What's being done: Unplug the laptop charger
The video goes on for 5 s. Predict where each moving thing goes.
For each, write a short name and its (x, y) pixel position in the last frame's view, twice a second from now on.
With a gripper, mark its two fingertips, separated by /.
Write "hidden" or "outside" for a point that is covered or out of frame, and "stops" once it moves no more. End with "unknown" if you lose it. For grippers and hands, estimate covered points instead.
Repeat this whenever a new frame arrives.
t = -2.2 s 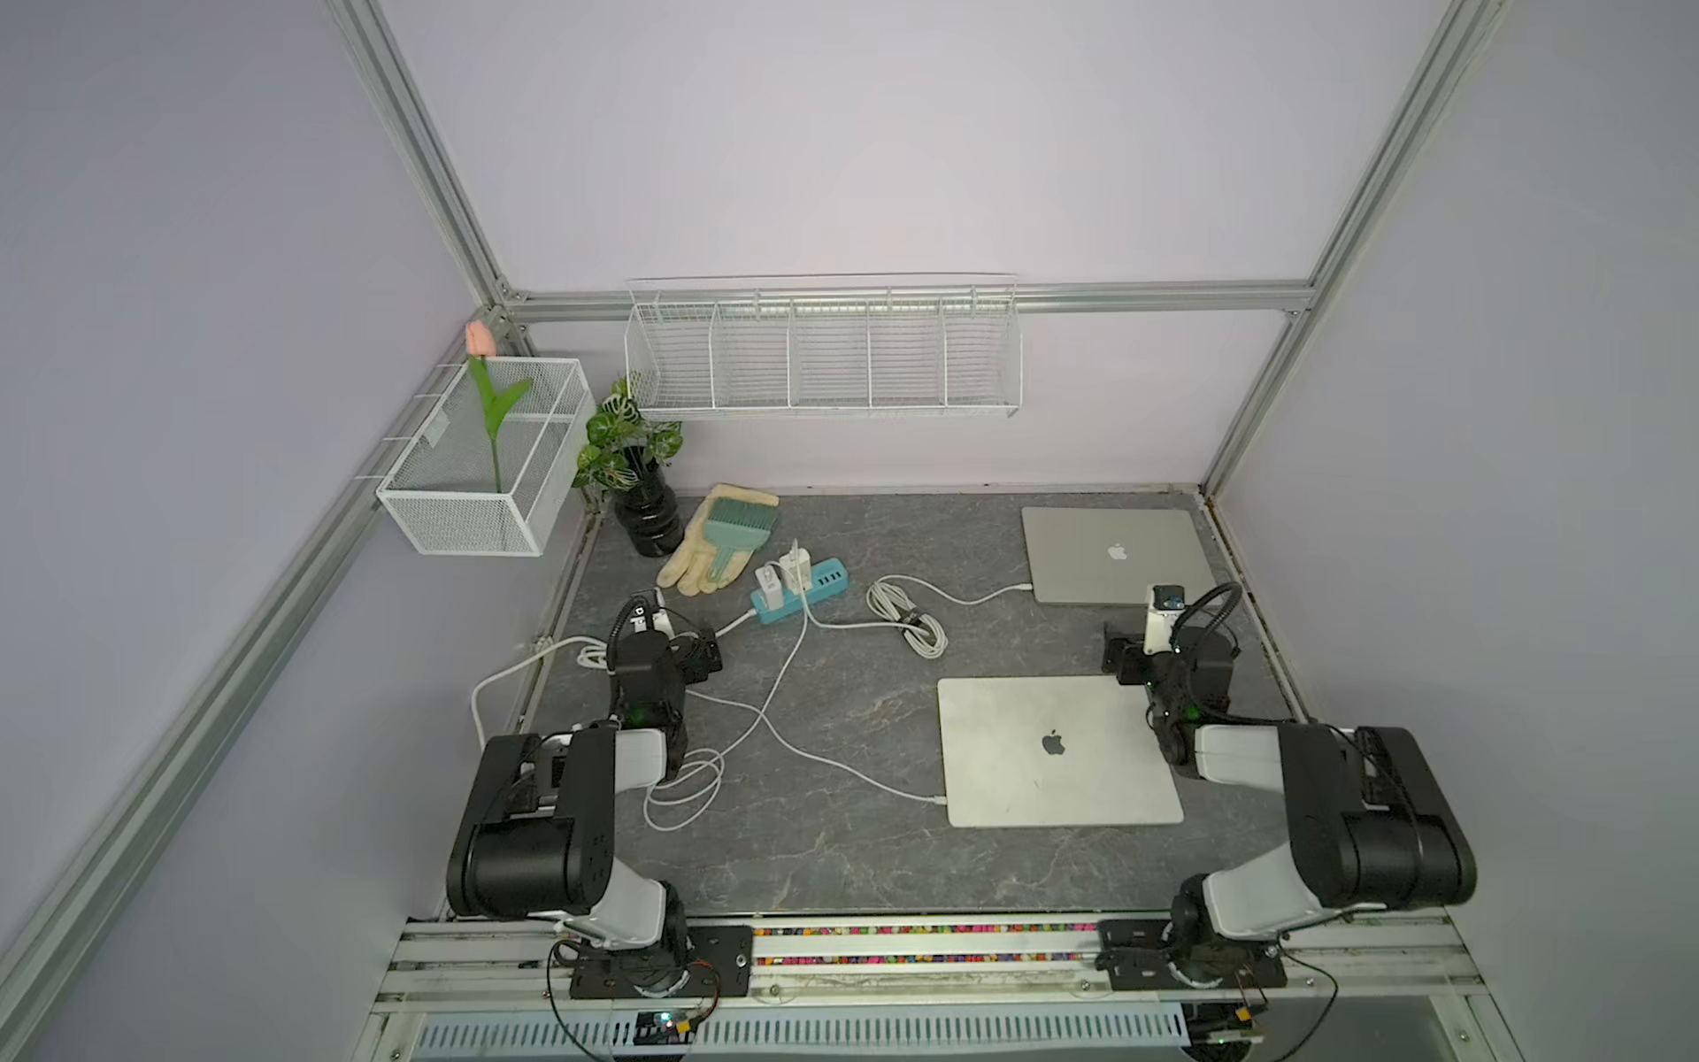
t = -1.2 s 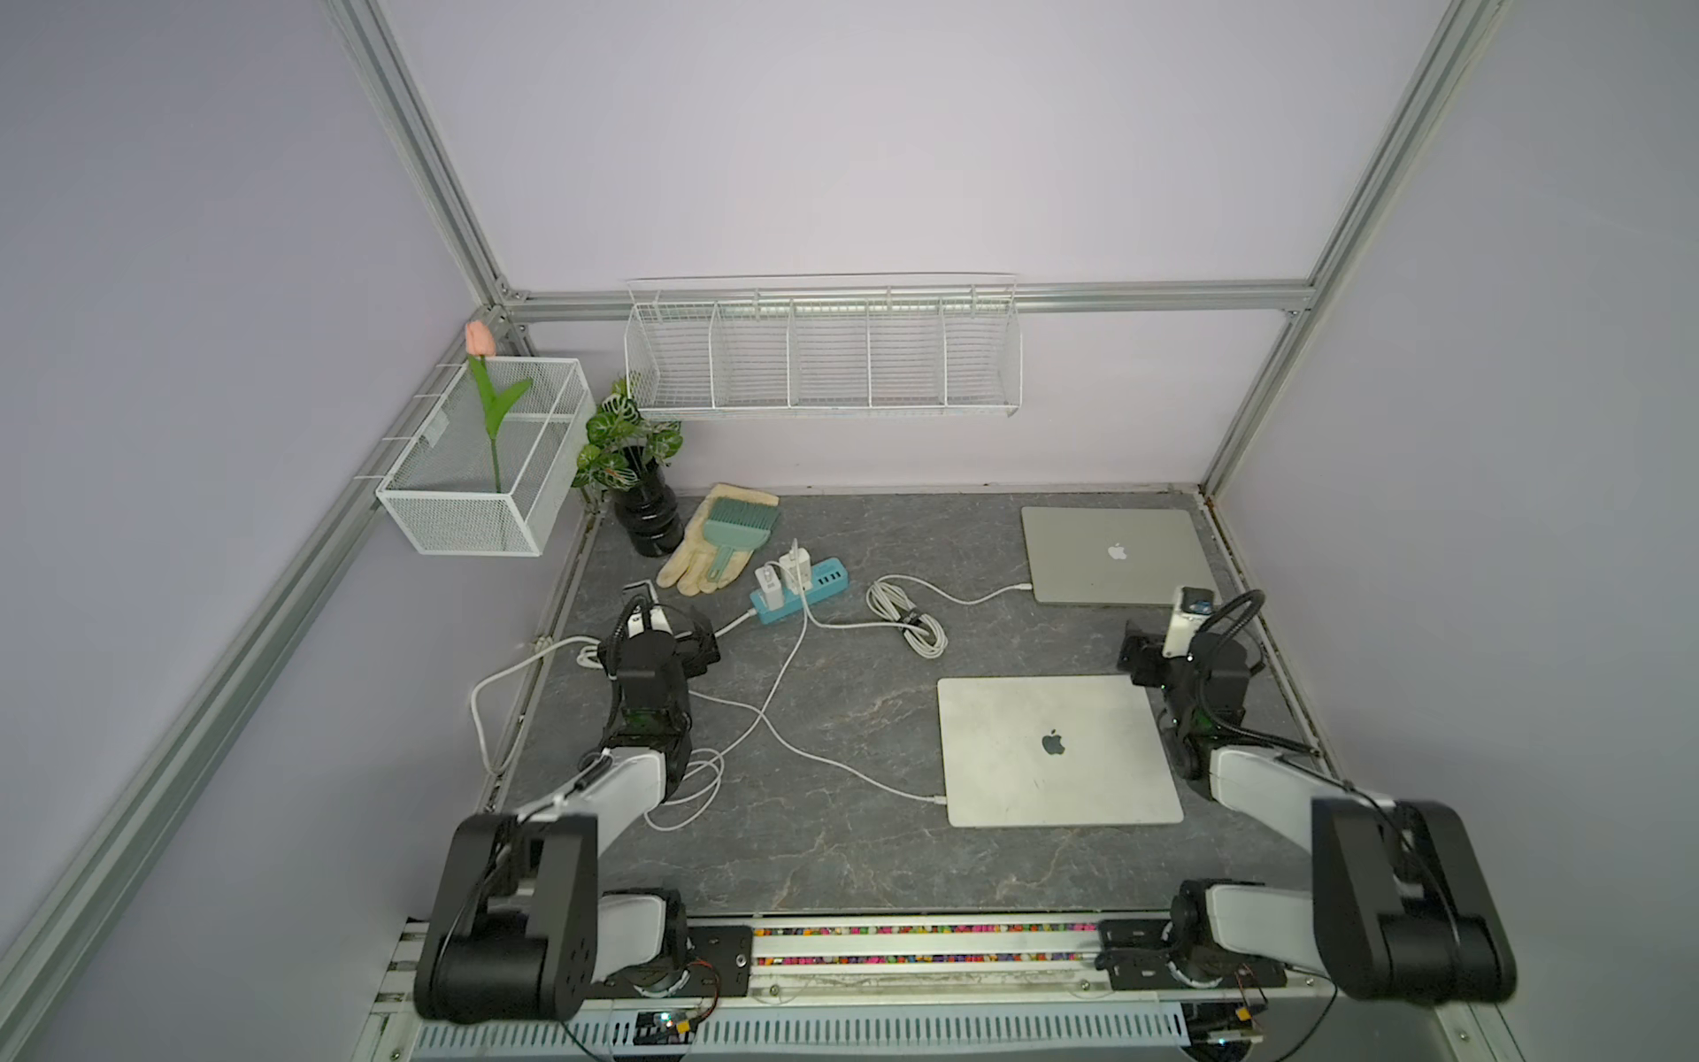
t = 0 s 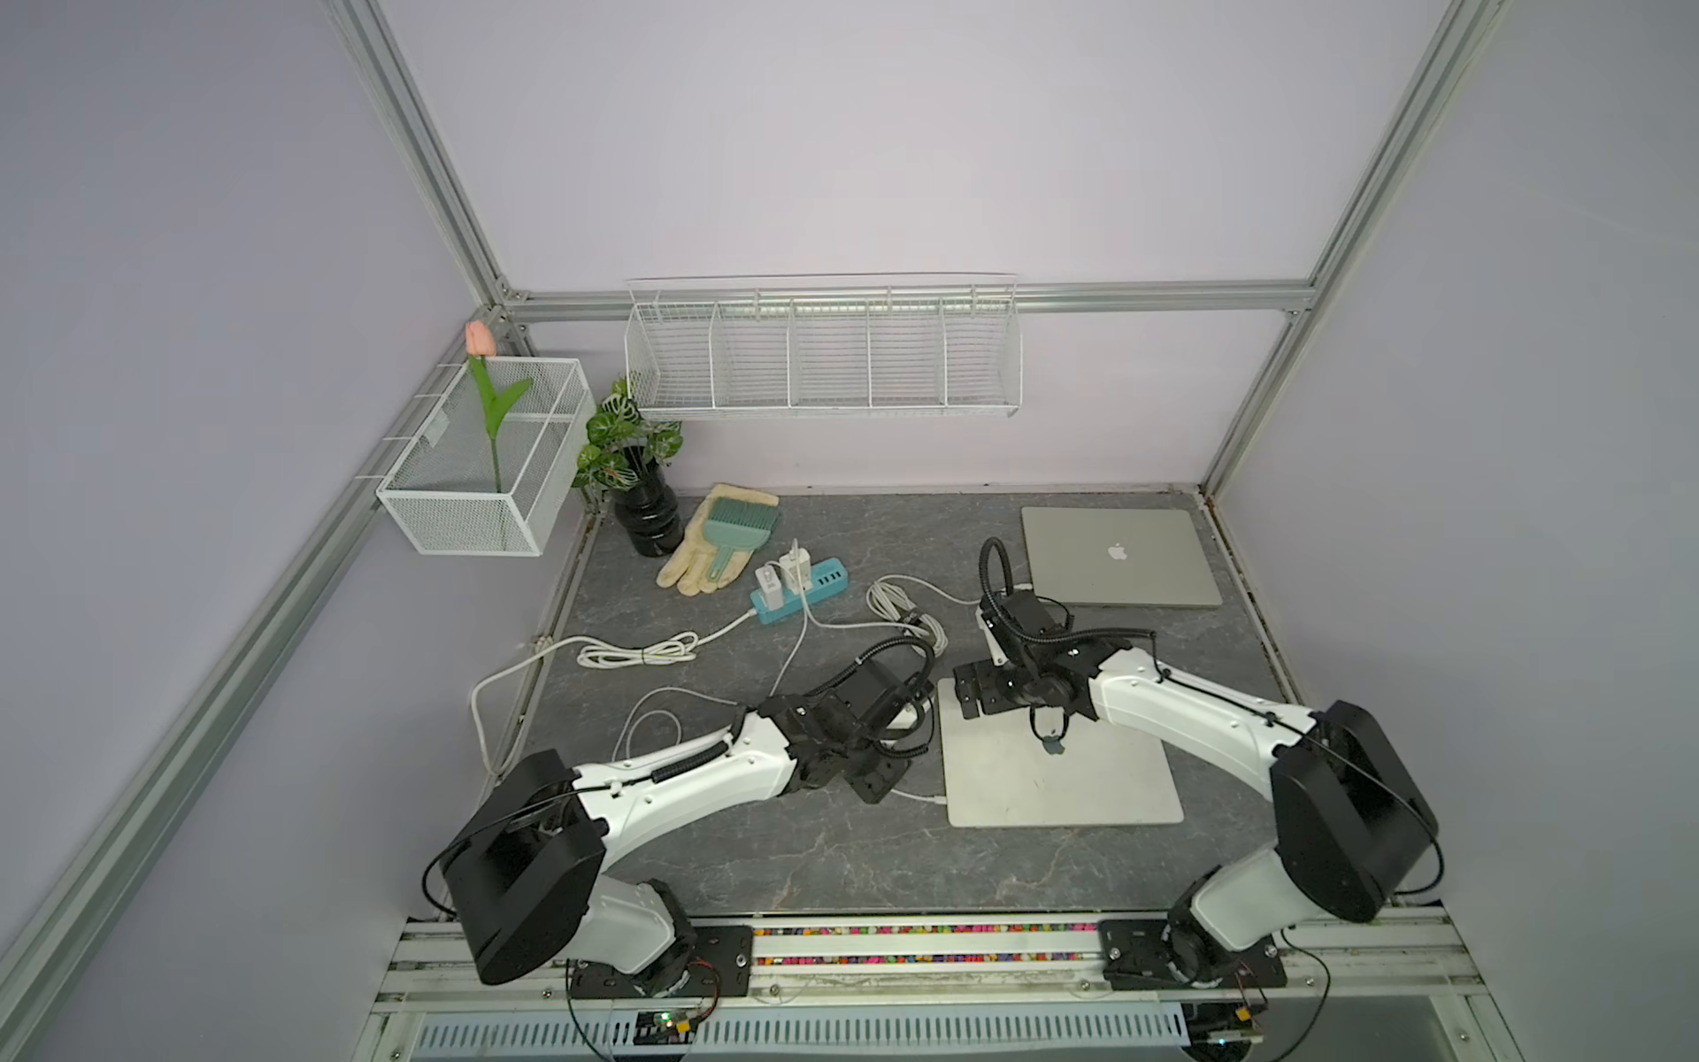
silver laptop: (1057, 749) (1057, 749) (1055, 747) (1054, 747) (1054, 749) (1048, 757) (1042, 765) (1040, 773) (1099, 783) stops
robot's left gripper: (872, 741)/(900, 772) (901, 779)/(927, 814) (921, 791)/(930, 804) (924, 802)/(925, 804) (917, 799)/(918, 800) (905, 793)/(906, 794) (885, 780)/(886, 781) (888, 787)/(888, 788) (964, 801)/(965, 801) (946, 792)/(957, 807) (940, 794)/(952, 813)
robot's right gripper: (958, 692)/(1019, 678) (940, 703)/(1001, 692) (937, 705)/(998, 696) (934, 699)/(994, 690) (939, 701)/(999, 689) (937, 699)/(996, 685) (931, 696)/(989, 680) (933, 698)/(988, 682) (961, 727)/(1018, 721) (975, 744)/(1035, 736) (984, 745)/(1044, 737)

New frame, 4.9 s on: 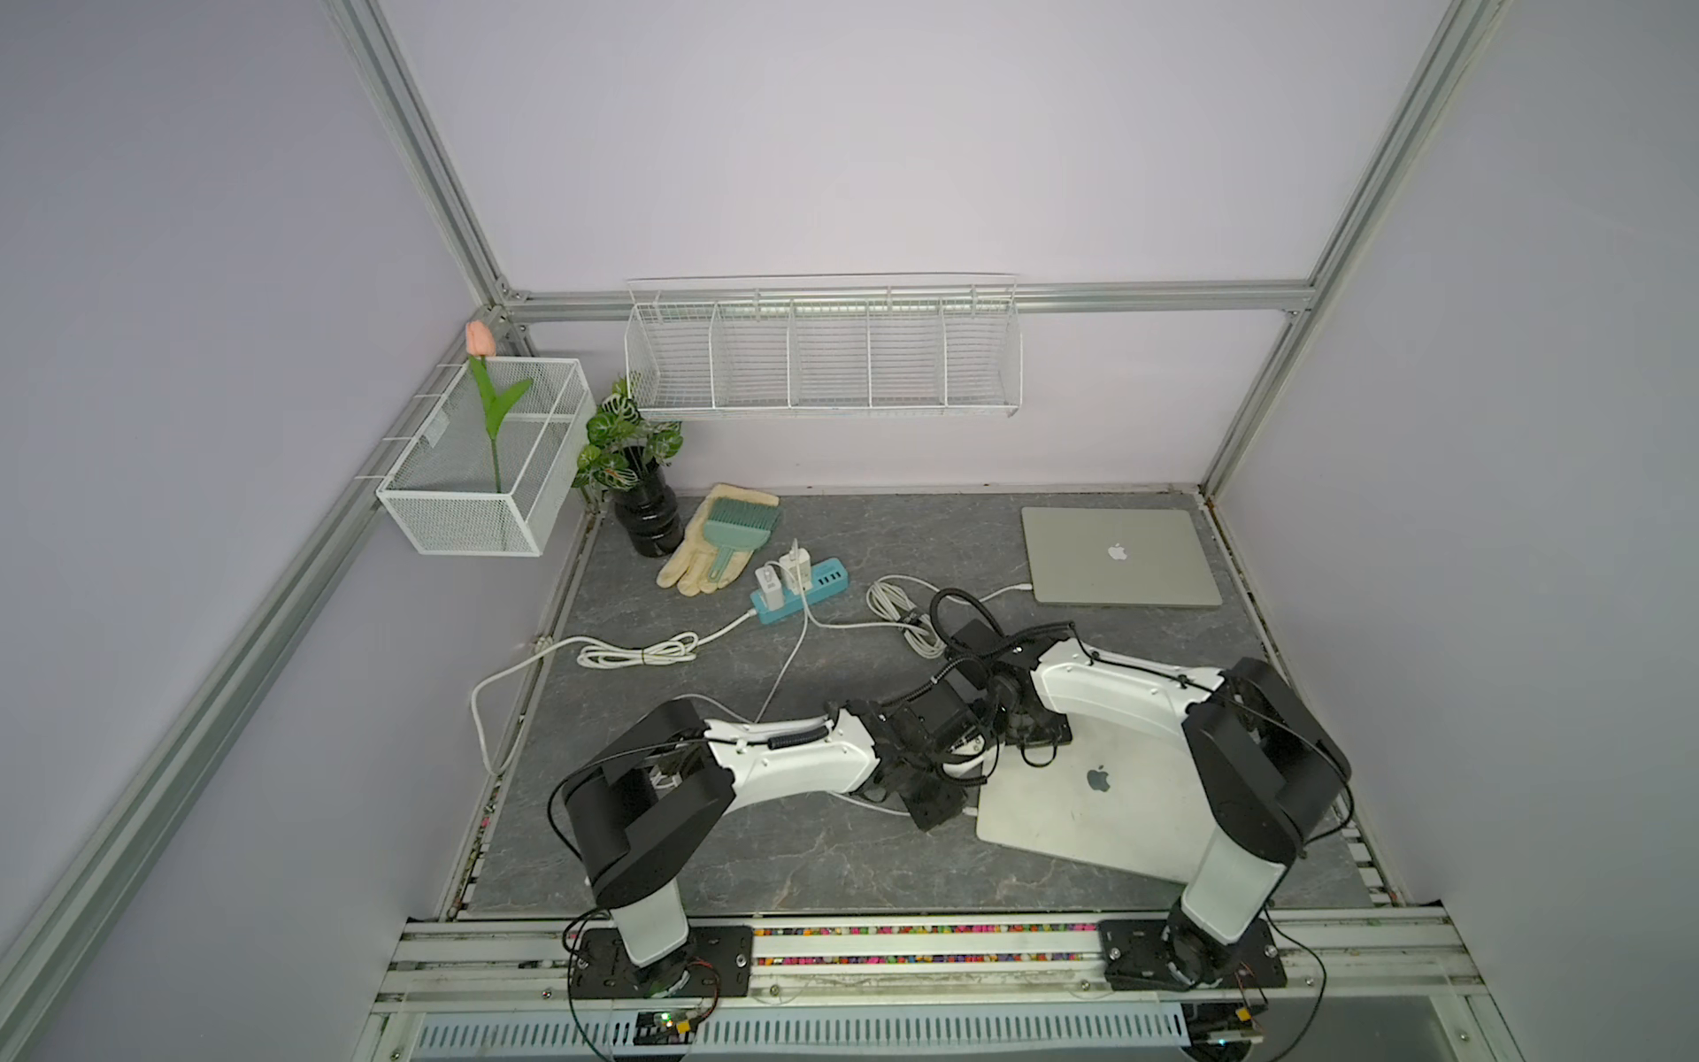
robot's left gripper: (941, 791)/(956, 816) (942, 789)/(954, 812) (940, 808)/(951, 830) (957, 806)/(958, 807) (954, 803)/(955, 804) (950, 791)/(950, 791) (951, 804)/(952, 805) (904, 737)/(905, 737) (813, 634)/(852, 645) (709, 589)/(737, 580) (724, 569)/(744, 561)
robot's right gripper: (983, 745)/(1043, 737) (991, 741)/(1051, 735) (991, 739)/(1052, 735) (990, 738)/(1052, 735) (991, 739)/(1053, 734) (992, 735)/(1055, 729) (993, 732)/(1056, 724) (994, 729)/(1057, 723) (981, 723)/(1043, 717) (919, 646)/(983, 634) (848, 589)/(900, 566)

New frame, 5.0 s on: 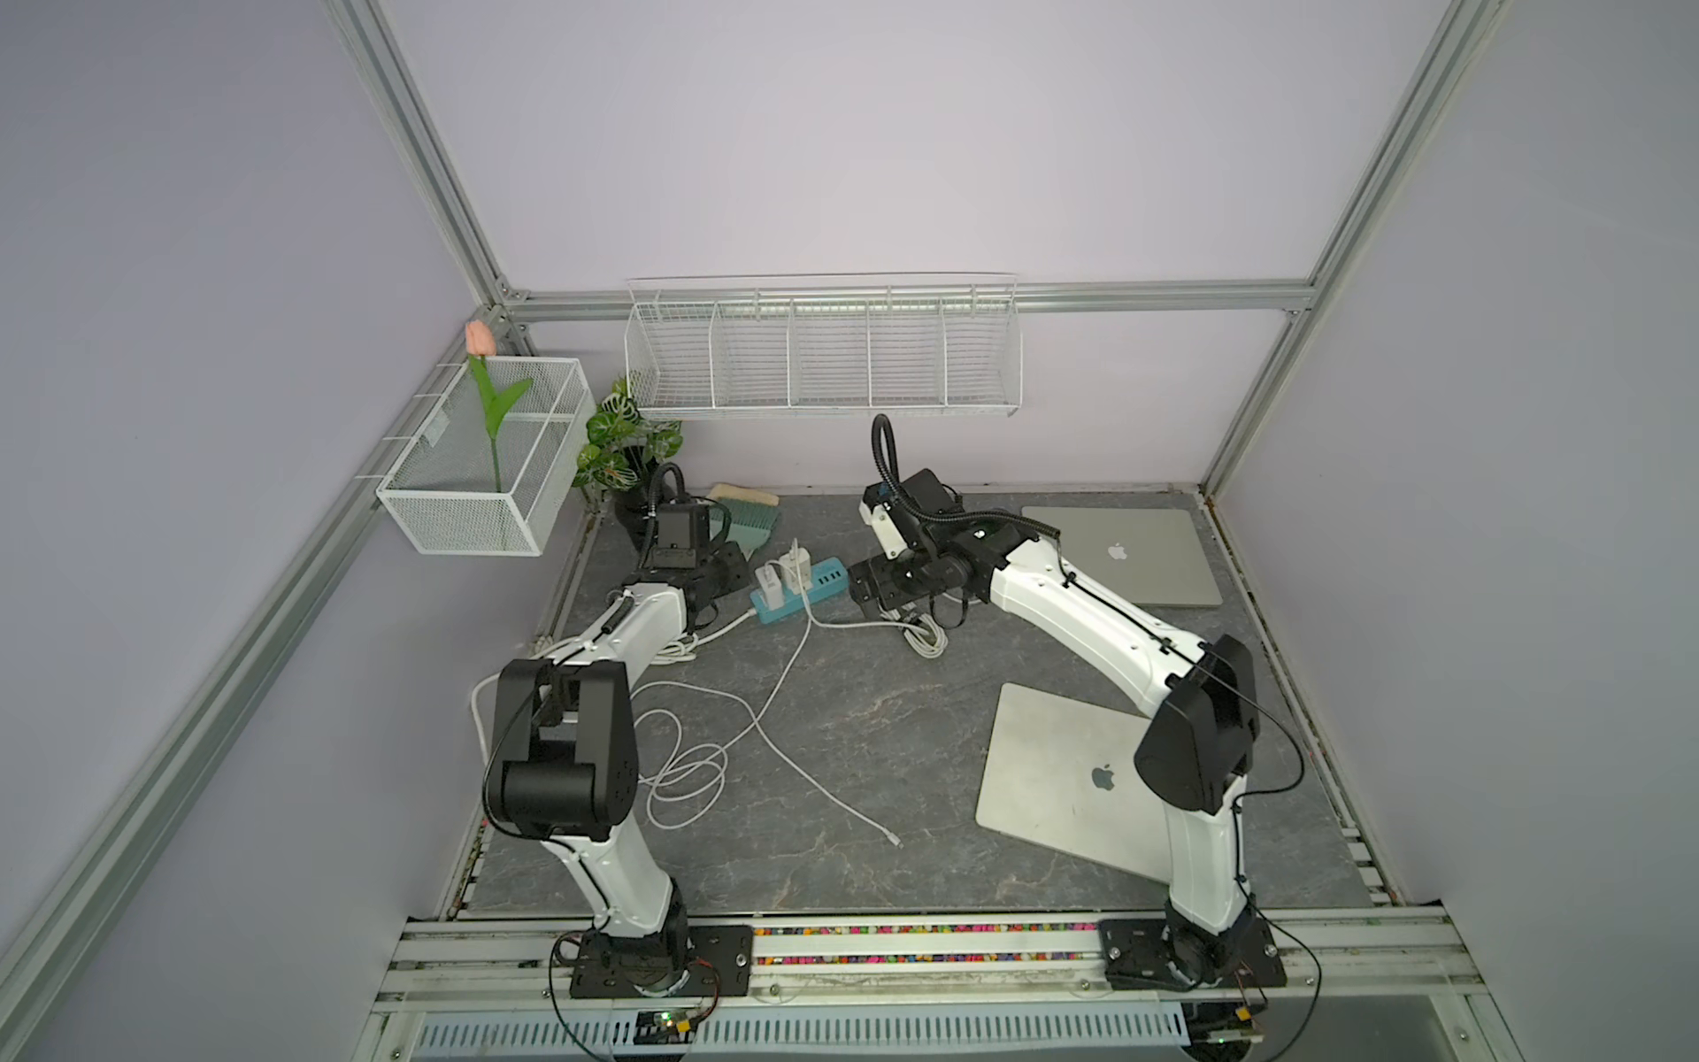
robot's left gripper: (723, 570)/(743, 563) (735, 563)/(754, 555) (736, 569)/(754, 561) (739, 569)/(757, 562) (743, 572)/(762, 565) (745, 570)/(762, 564) (745, 570)/(762, 563) (747, 569)/(762, 563) (751, 593)/(765, 588) (749, 610)/(763, 605) (714, 592)/(735, 584)
robot's right gripper: (853, 594)/(906, 571) (778, 552)/(809, 533) (761, 565)/(787, 547) (761, 567)/(784, 551) (775, 570)/(795, 553) (776, 580)/(794, 562) (782, 576)/(786, 572) stops

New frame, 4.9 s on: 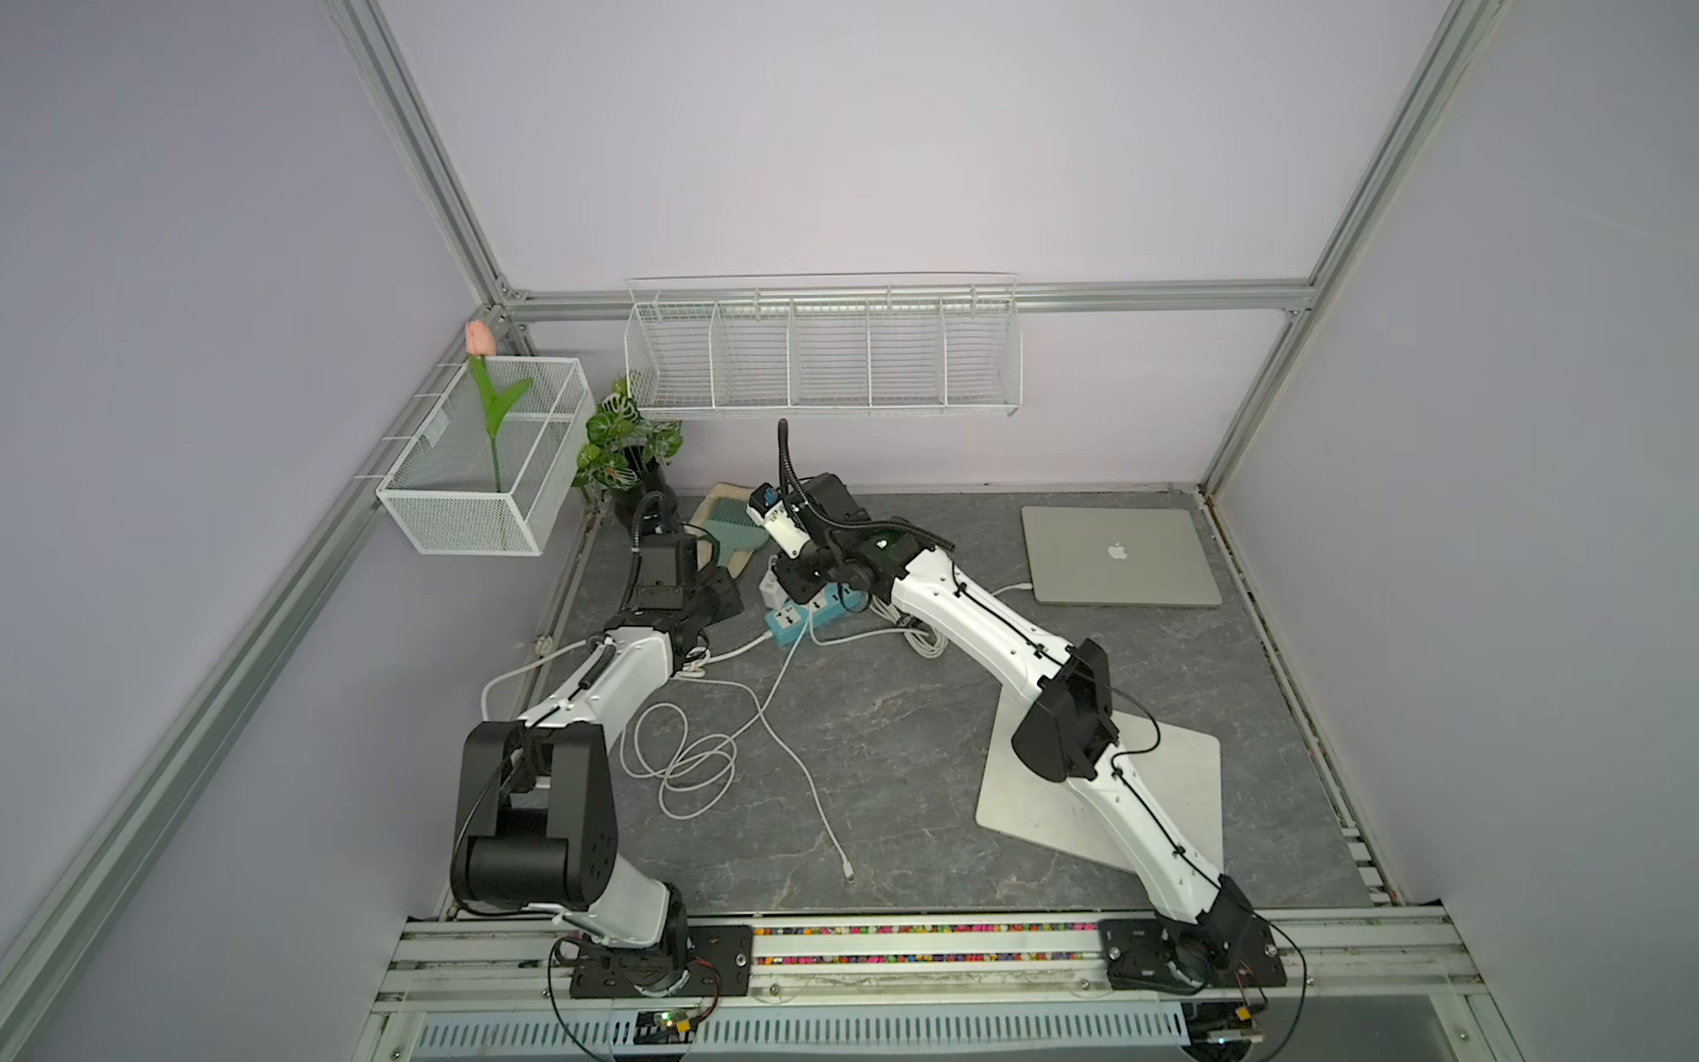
white charger brick: (775, 595) (773, 605) (781, 605) (781, 611) (781, 611) (784, 609) (792, 614) (799, 627) stops
robot's left gripper: (713, 592)/(733, 585) (708, 594)/(732, 583) (706, 603)/(731, 591) (720, 615)/(744, 604) (733, 615)/(755, 604) (751, 608)/(771, 598) (774, 600)/(793, 593) (764, 610)/(783, 602) (748, 619)/(770, 611) (774, 630)/(804, 632) (773, 618)/(803, 621)
robot's right gripper: (780, 564)/(783, 562) (778, 575)/(780, 572) (788, 572)/(790, 569) (793, 585)/(794, 582) (794, 586)/(795, 583) (800, 590)/(801, 587) (810, 582)/(811, 579) (805, 591)/(806, 587) (808, 609)/(809, 606) (801, 604)/(802, 601) (798, 624)/(799, 621)

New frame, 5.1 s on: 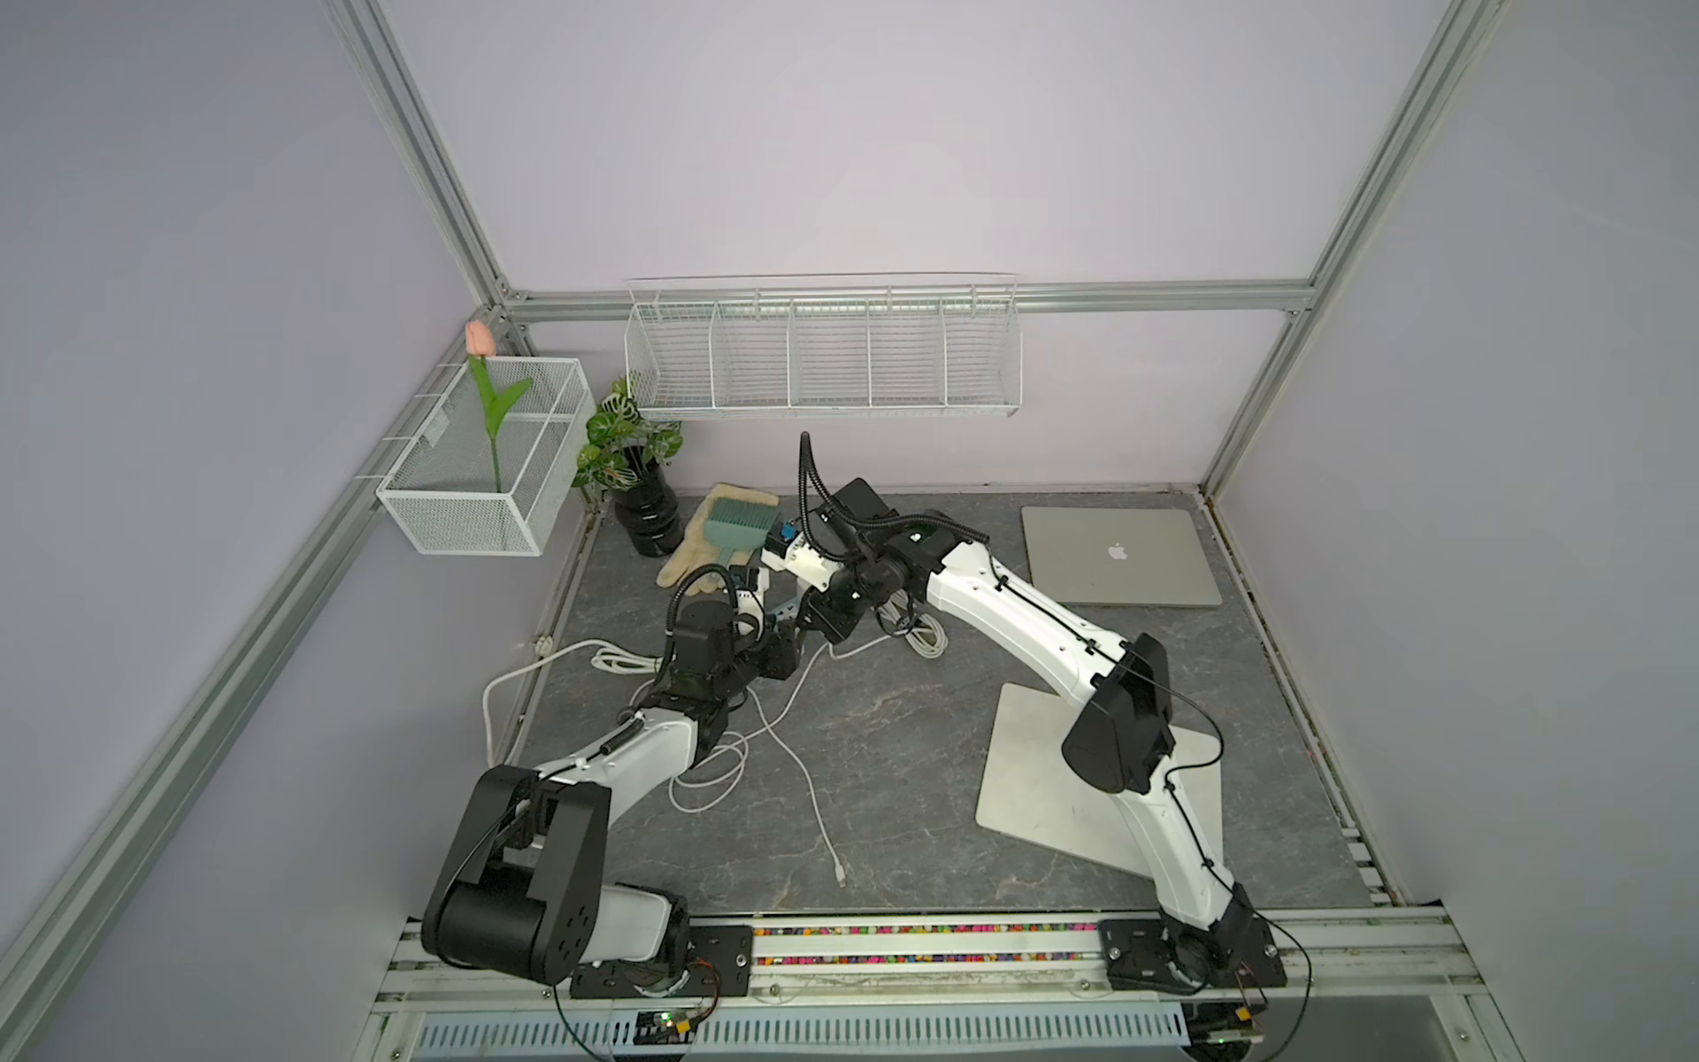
white charger brick: (789, 629) (791, 629) (800, 631) (808, 633) (802, 640) (783, 645) (788, 697) (799, 746) stops
long white charging cable: (743, 749) (746, 749) (753, 745) (769, 736) (815, 712) (820, 733) (823, 744) stops
robot's left gripper: (776, 619)/(807, 623) (793, 621)/(811, 625) (801, 620)/(816, 624) (828, 605)/(843, 610) (806, 633)/(823, 636) (780, 624)/(798, 624) (794, 684)/(810, 683) (810, 729)/(825, 727) (791, 654)/(835, 653) (952, 530)/(991, 553) (982, 561)/(1012, 588)
robot's right gripper: (799, 625)/(801, 622) (800, 615)/(802, 613) (804, 606)/(806, 604) (827, 586)/(830, 584) (862, 530)/(865, 528) (891, 645)/(893, 643) (906, 702)/(908, 700) (906, 718)/(929, 703) (921, 644)/(963, 622) (1011, 573)/(1059, 578) (1018, 570)/(1068, 574)

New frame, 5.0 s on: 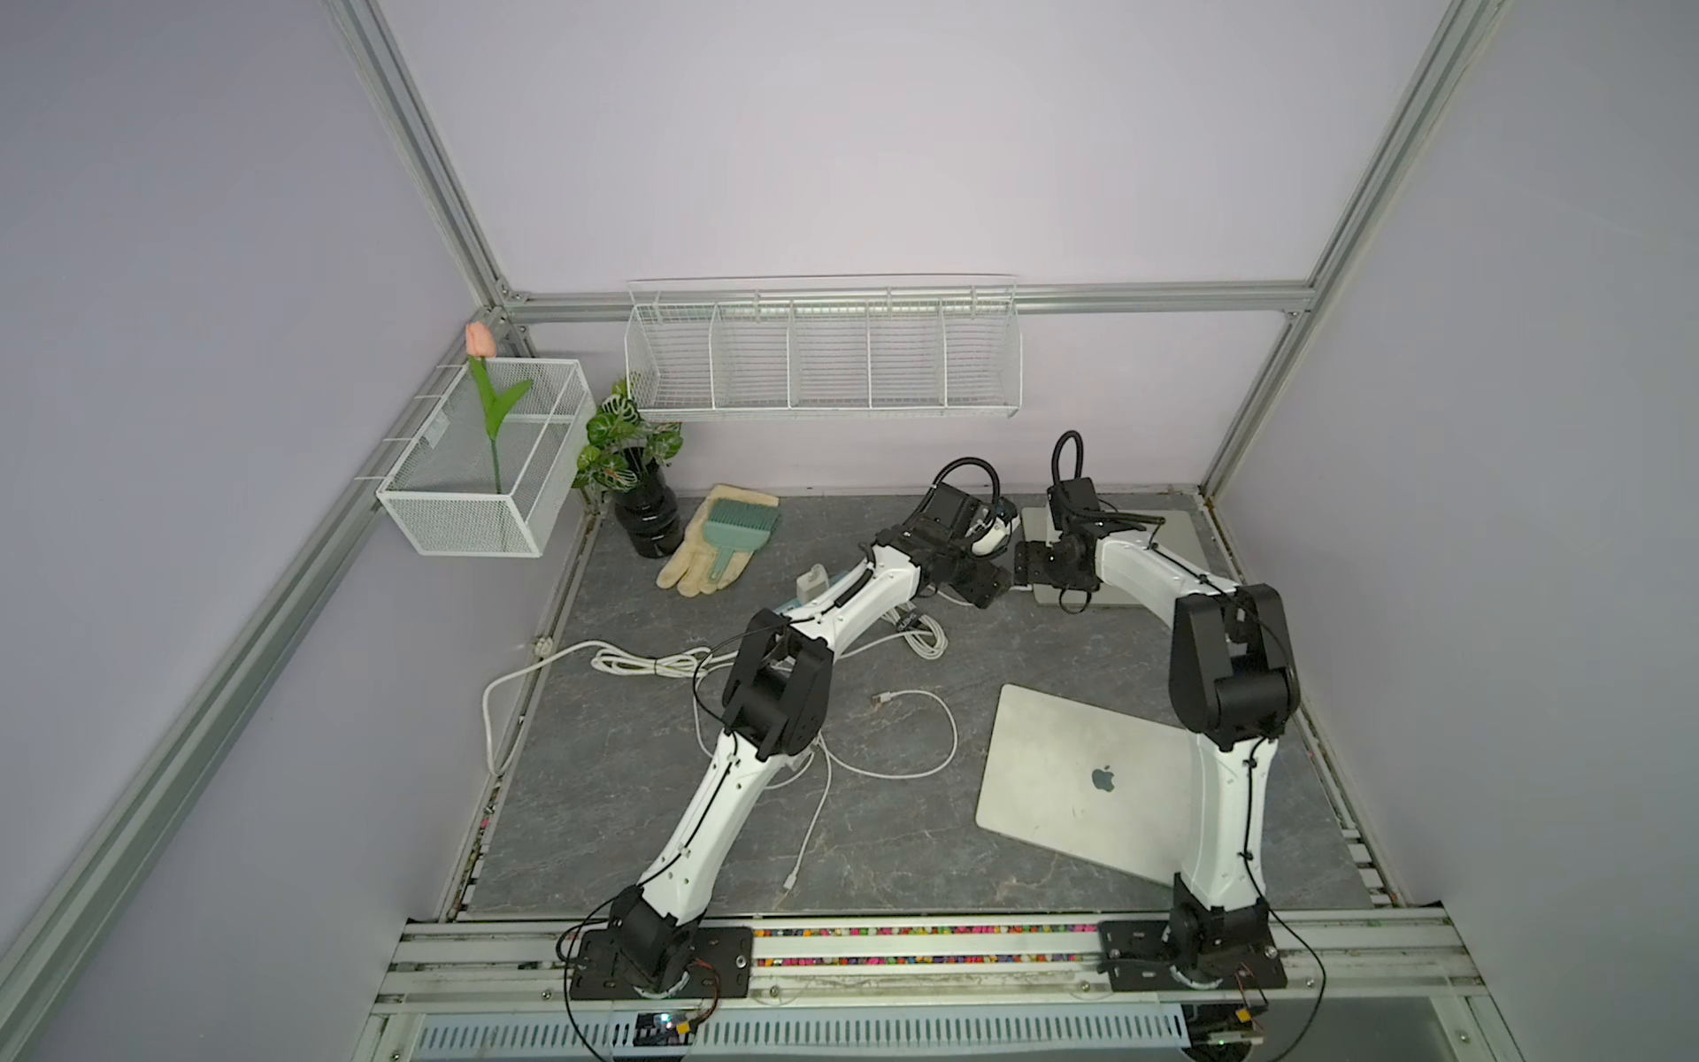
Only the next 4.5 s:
robot's left gripper: (982, 561)/(1012, 588) (988, 571)/(1015, 595) (987, 581)/(1015, 600) (977, 595)/(1006, 611) (979, 605)/(985, 608) (975, 609)/(976, 609) (968, 609)/(991, 627) (969, 599)/(989, 617) (977, 610)/(978, 611) (958, 611)/(958, 611)

